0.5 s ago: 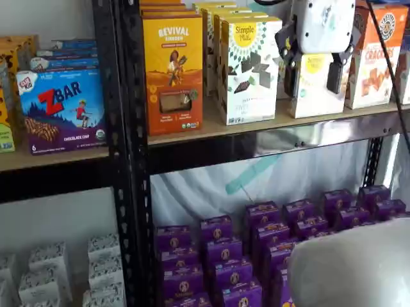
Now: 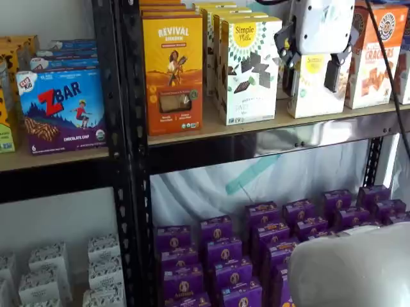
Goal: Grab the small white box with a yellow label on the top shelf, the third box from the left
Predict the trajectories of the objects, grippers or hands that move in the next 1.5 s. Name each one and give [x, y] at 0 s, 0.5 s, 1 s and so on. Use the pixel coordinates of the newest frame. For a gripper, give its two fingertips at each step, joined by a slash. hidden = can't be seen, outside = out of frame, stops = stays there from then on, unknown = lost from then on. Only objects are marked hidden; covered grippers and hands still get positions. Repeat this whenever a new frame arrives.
white gripper with black fingers: [288, 95]/[331, 91] [293, 87]/[334, 81] [297, 82]/[334, 75] [301, 74]/[337, 68]

